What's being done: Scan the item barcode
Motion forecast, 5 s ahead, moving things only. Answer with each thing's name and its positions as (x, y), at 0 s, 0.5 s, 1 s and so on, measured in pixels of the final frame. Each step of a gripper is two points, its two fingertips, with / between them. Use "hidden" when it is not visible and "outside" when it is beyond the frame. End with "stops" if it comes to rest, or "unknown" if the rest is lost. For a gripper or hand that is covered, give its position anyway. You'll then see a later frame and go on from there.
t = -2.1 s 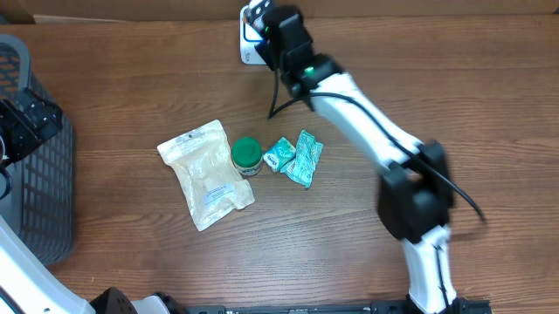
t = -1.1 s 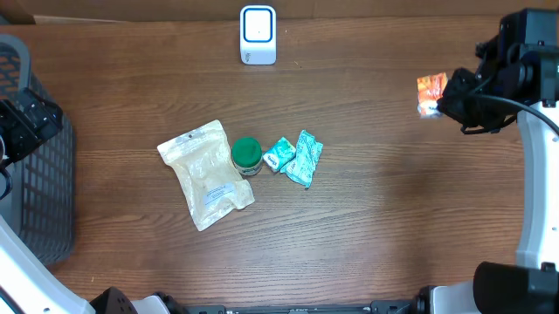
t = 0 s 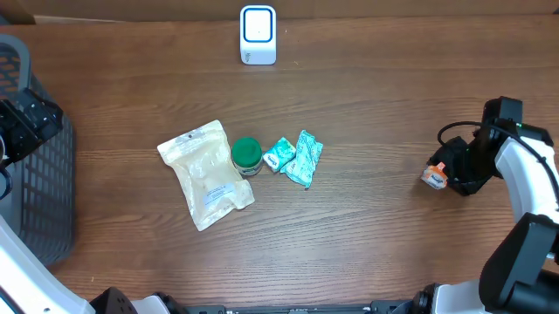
long teal wipes packet: (303, 159) (303, 159) (303, 159) (303, 159) (303, 159) (303, 159) (303, 159) (304, 161) (321, 146) (339, 149) (338, 169)
robot's right gripper: (428, 164)/(445, 182) (369, 129)/(391, 135) (332, 114)/(349, 113) (316, 141)/(337, 136) (314, 144)/(335, 137) (311, 147)/(331, 140) (308, 147)/(327, 139) (314, 152)/(318, 151) (333, 148)/(333, 148) (359, 149)/(359, 149) (349, 171)/(360, 176)

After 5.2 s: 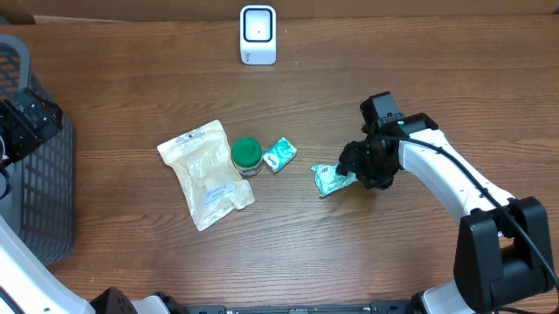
long teal wipes packet: (338, 177) (338, 177) (335, 178) (324, 169) (324, 143) (334, 127) (321, 68) (298, 18) hidden hidden hidden
robot's right gripper: (338, 173)/(363, 181) (344, 159)/(372, 157) (346, 172)/(352, 171) (333, 171)/(333, 171) (340, 137)/(340, 137) (353, 126)/(353, 126) (345, 77)/(345, 77) (313, 12)/(313, 12) outside (272, 10)/(272, 10) (267, 9)/(267, 9)

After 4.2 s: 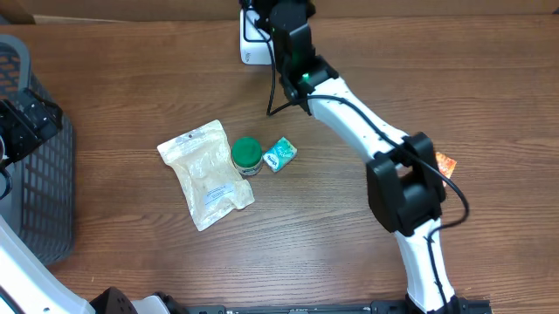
long teal wipes packet: hidden hidden hidden (266, 9) (358, 73) (414, 125) (412, 160) stops
robot's right gripper: outside (270, 10)/(270, 10) (267, 9)/(267, 8) (275, 13)/(275, 13) (374, 60)/(375, 60) (432, 138)/(432, 138) (421, 155)/(440, 166) (372, 111)/(385, 117) (277, 114)/(290, 118) (272, 136)/(274, 137) (275, 152)/(276, 153)

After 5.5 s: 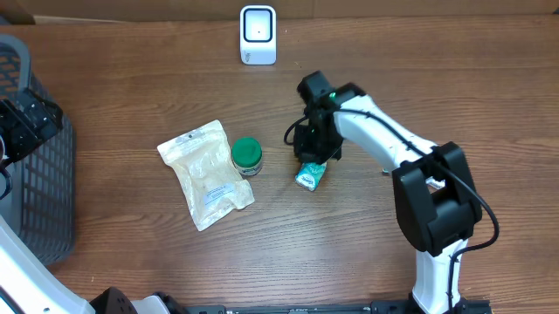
small teal tissue pack: (311, 173) (311, 173) (309, 173) (305, 172) (301, 174) (299, 178) (299, 181) (300, 183) (302, 178) (307, 143) (310, 118)
robot's right gripper: (303, 160)/(304, 160) (328, 168)/(328, 168) (334, 177)/(334, 177) (316, 162)/(316, 162) (317, 165)/(330, 168) (309, 181)/(318, 183) (309, 181)/(318, 183) (306, 189)/(314, 191) (309, 193)/(309, 193) (310, 150)/(310, 150) (317, 133)/(317, 133)

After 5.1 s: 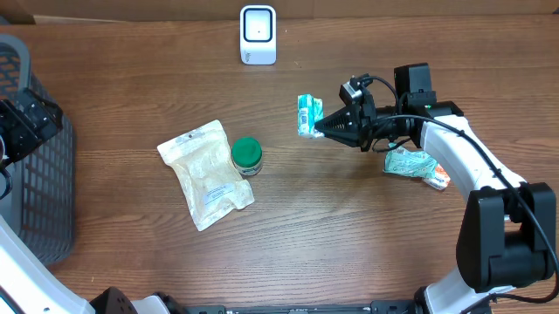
small teal tissue pack: (310, 116) (308, 105) (304, 127) (294, 76) (285, 25) (276, 14) (270, 22) (264, 22) (264, 29) (285, 55) (324, 104)
robot's right gripper: (317, 130)/(317, 130) (316, 120)/(316, 120) (310, 139)/(310, 139) (323, 74)/(323, 74) outside (286, 23)/(286, 23) (279, 25)/(279, 25) (269, 21)/(269, 21) (270, 38)/(270, 38) (360, 72)/(360, 72) (400, 144)/(400, 144)

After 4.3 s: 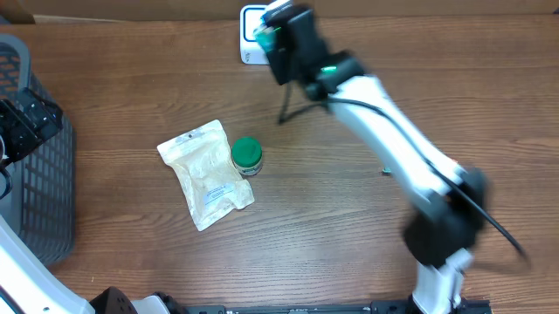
small teal tissue pack: (269, 36) (308, 84) (347, 133) (379, 173) hidden (379, 173) stops
robot's right gripper: (287, 50)/(287, 50) (403, 122)/(404, 122) (404, 159)/(409, 162) (380, 157)/(403, 165) (262, 152)/(294, 143) (237, 139)/(277, 126) (234, 159)/(268, 137) (235, 164)/(263, 145) (234, 162)/(257, 146) (235, 164)/(258, 148) (241, 166)/(261, 153)

